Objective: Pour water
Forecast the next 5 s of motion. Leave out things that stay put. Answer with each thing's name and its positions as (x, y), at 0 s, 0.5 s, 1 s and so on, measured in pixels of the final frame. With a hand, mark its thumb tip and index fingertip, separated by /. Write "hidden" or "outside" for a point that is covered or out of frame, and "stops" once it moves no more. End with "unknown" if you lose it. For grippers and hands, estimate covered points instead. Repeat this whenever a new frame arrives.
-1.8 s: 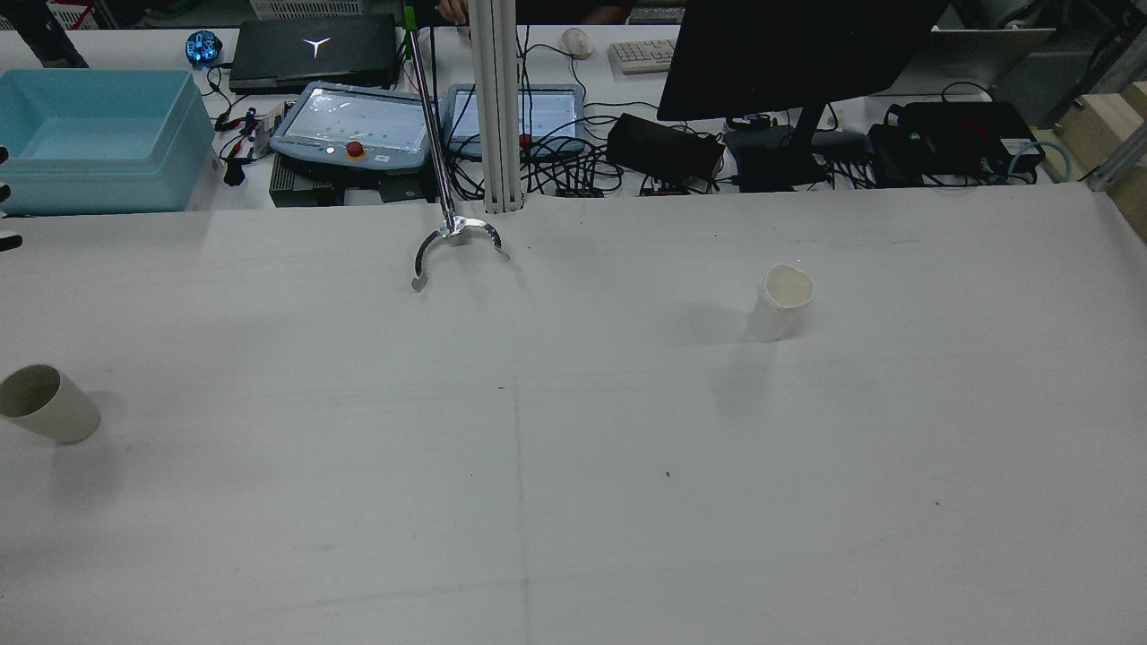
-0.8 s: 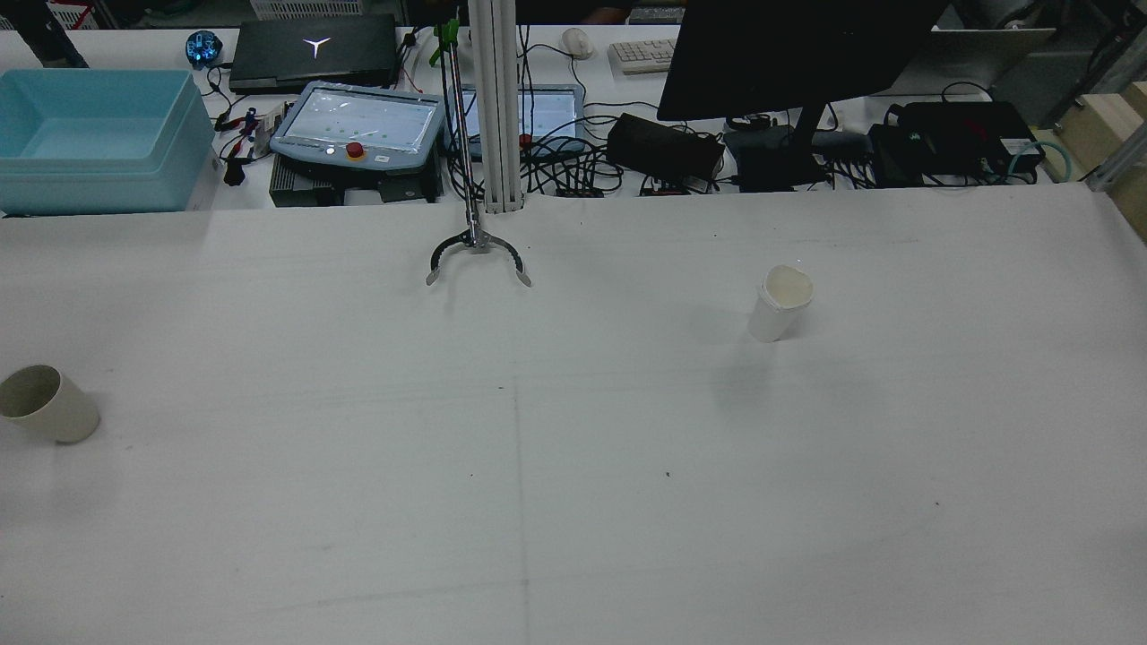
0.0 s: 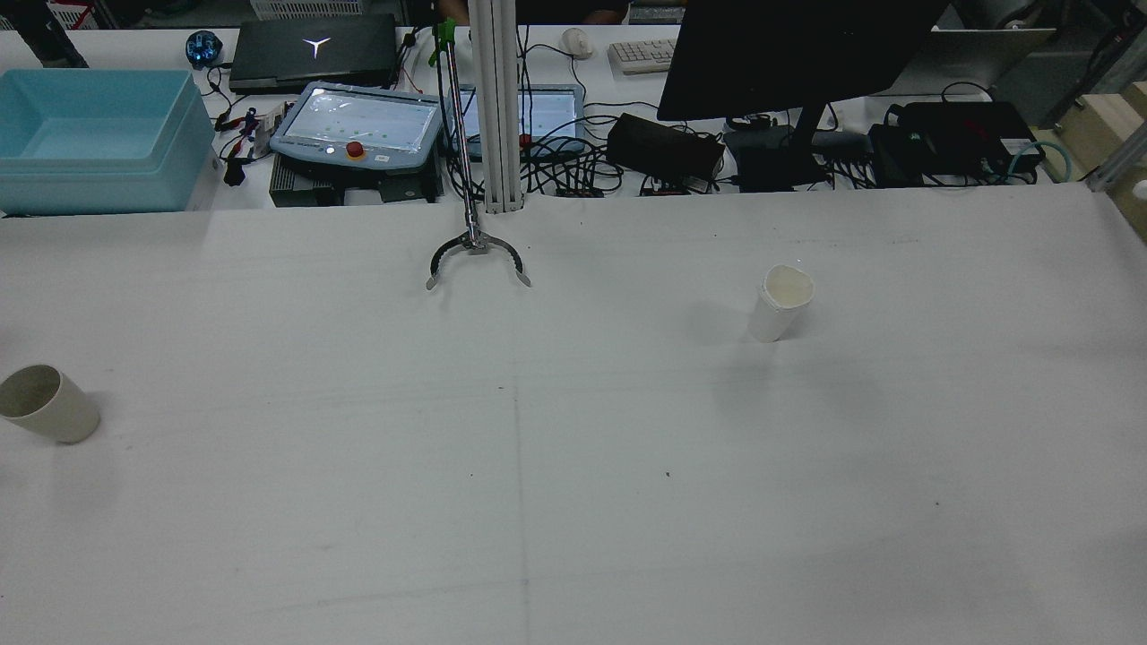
beige cup: (48, 403) (48, 403) (48, 403) (48, 403) (48, 403) (48, 403) (48, 404) (46, 406) (38, 403) (18, 391) (9, 381)
left robot hand: outside outside outside (7, 454)/(21, 301) (24, 468)/(54, 306) (44, 477)/(74, 320) (62, 479)/(87, 343) (72, 472)/(94, 373) (76, 456)/(90, 391) (60, 425)/(64, 381) (49, 410)/(51, 374)
right robot hand: (1136, 190)/(1145, 99) (1110, 199)/(1121, 99) (1083, 208)/(1096, 100) (1062, 212)/(1075, 104) (1052, 210)/(1064, 110) (1050, 211)/(1061, 111) (1050, 214)/(1061, 111) (1049, 214)/(1060, 112) (1048, 214)/(1059, 112) (1043, 207)/(1053, 106) (1035, 192)/(1041, 95)

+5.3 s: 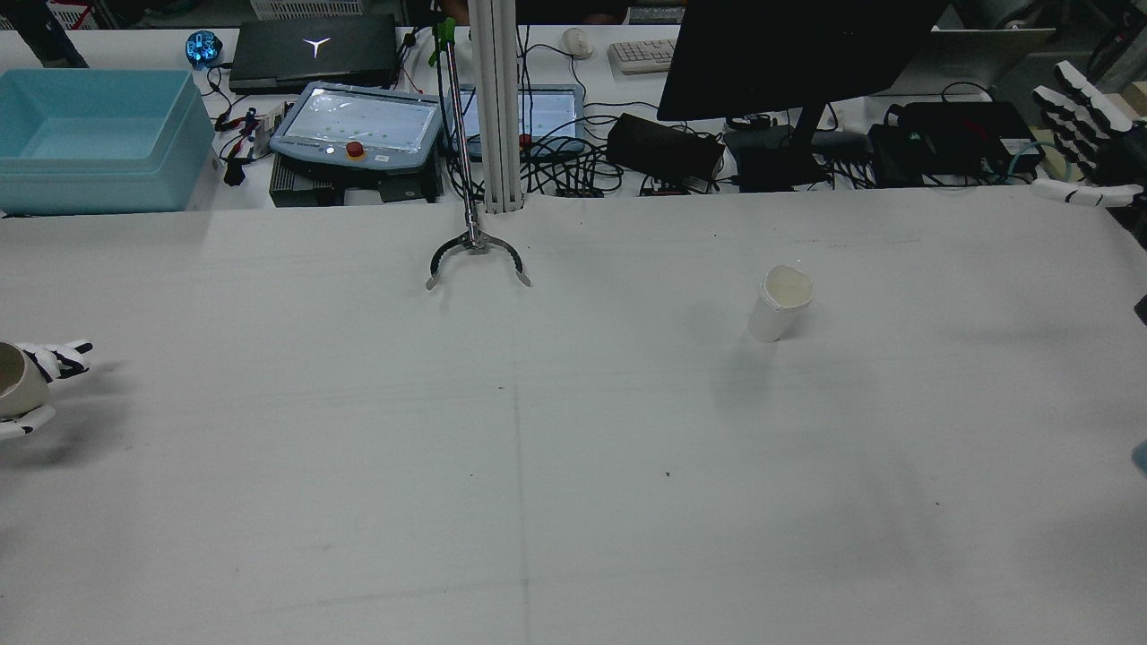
left robot hand: (54, 410)/(56, 374) (66, 398)/(71, 363) stops
right robot hand: (1032, 185)/(1036, 90) (1005, 192)/(1003, 102) (894, 237)/(889, 147) (832, 279)/(831, 194) (818, 302)/(824, 223) (806, 310)/(817, 231) (810, 310)/(830, 230) (799, 322)/(820, 241) (782, 338)/(801, 256) (773, 338)/(787, 256) (764, 335)/(773, 253)

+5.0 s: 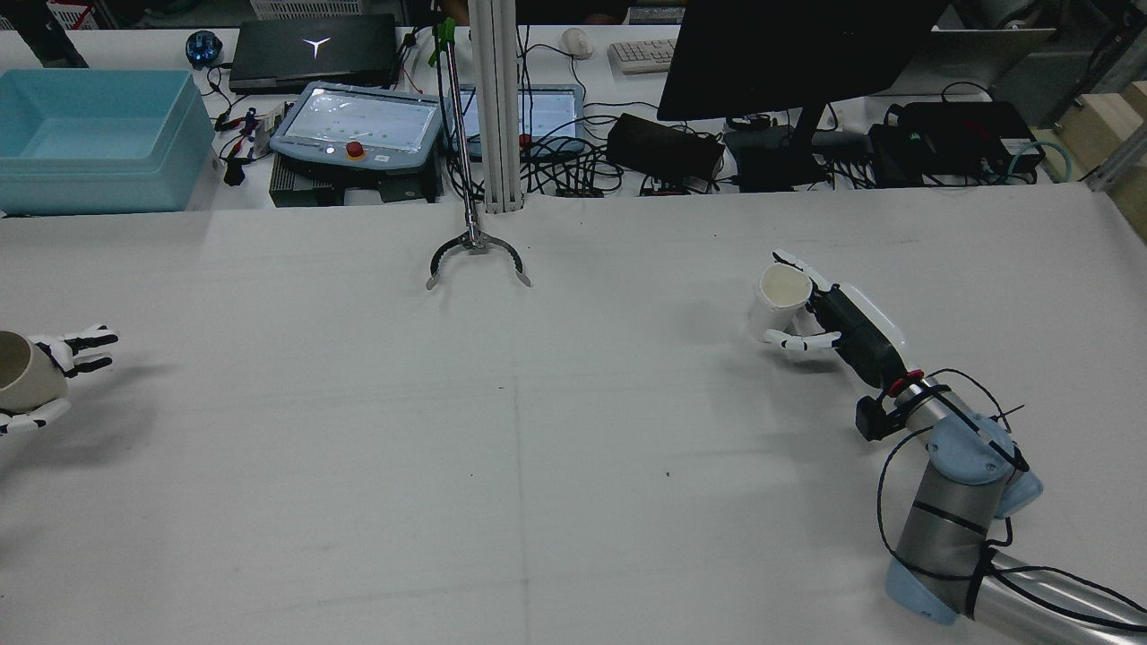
beige cup: (21, 373) (20, 374) (17, 376) (18, 375) (45, 366) (193, 322) (332, 340) (455, 388) (504, 407) (517, 407) (527, 414)
white paper cup: (780, 301) (775, 301) (784, 305) (801, 281) (815, 240) (815, 216) (818, 201) (791, 203) (733, 236) (668, 282) (634, 307)
left robot hand: (70, 405)/(74, 366) (65, 406)/(69, 368) (61, 408)/(65, 370) (63, 407)/(68, 369) (92, 399)/(96, 361) (238, 362)/(248, 324) (370, 382)/(383, 345) (486, 434)/(502, 397) (531, 454)/(550, 418) (543, 455)/(563, 419) (554, 462)/(575, 426)
right robot hand: (763, 335)/(772, 253) (758, 333)/(759, 261) (767, 332)/(753, 284) (782, 309)/(760, 264) (793, 271)/(770, 217) (791, 250)/(765, 196) (790, 233)/(764, 175) (763, 237)/(734, 182) (720, 275)/(669, 196) (681, 328)/(598, 205) (660, 349)/(562, 223)

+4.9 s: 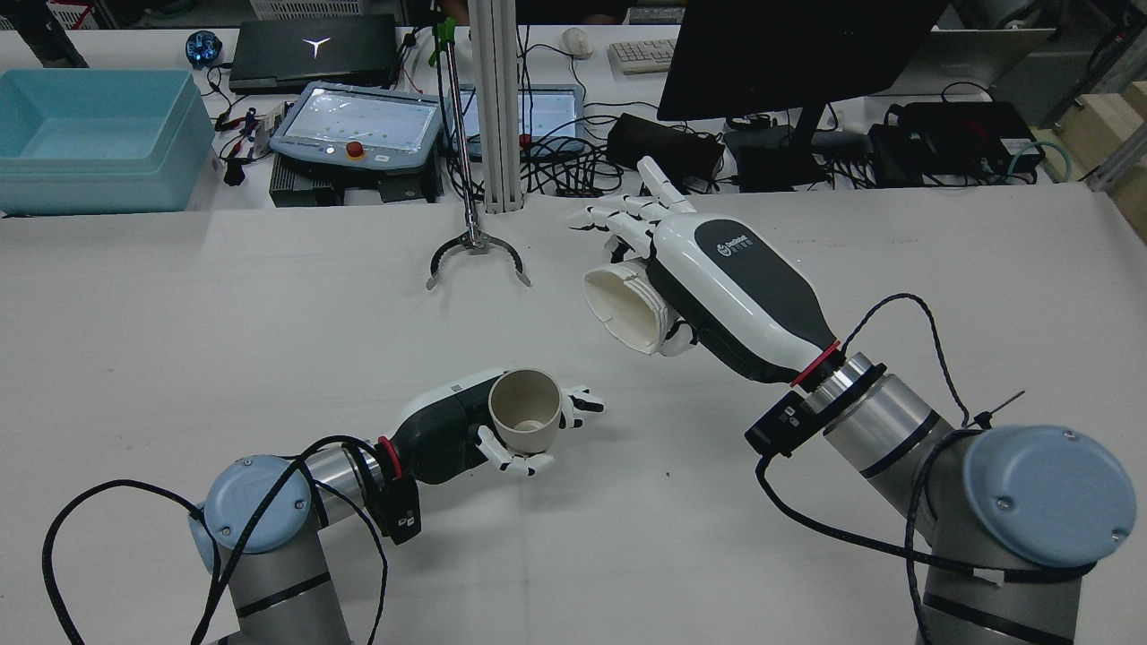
beige cup: (525, 410) (538, 430) (530, 425) (458, 371) (344, 356) (231, 341) (167, 333) (158, 331) (148, 330) (130, 327) (58, 354)
white paper cup: (638, 306) (614, 309) (612, 314) (725, 260) (760, 295) (795, 330) (809, 346) (799, 344) (788, 341) stops
left robot hand: (552, 459)/(573, 423) (561, 478)/(584, 441) (556, 474)/(577, 436) (491, 419)/(507, 380) (382, 402)/(399, 363) (273, 385)/(291, 346) (213, 375)/(230, 336) (204, 373)/(220, 335) (195, 371)/(209, 333) (176, 366)/(191, 330) (108, 390)/(119, 353)
right robot hand: (663, 349)/(565, 222) (641, 348)/(548, 230) (639, 353)/(549, 232) (715, 302)/(680, 171) (741, 321)/(719, 220) (768, 341)/(758, 270) (782, 350)/(785, 290) (784, 349)/(801, 278) (786, 348)/(817, 265) (790, 296)/(825, 198) (804, 247)/(833, 147)

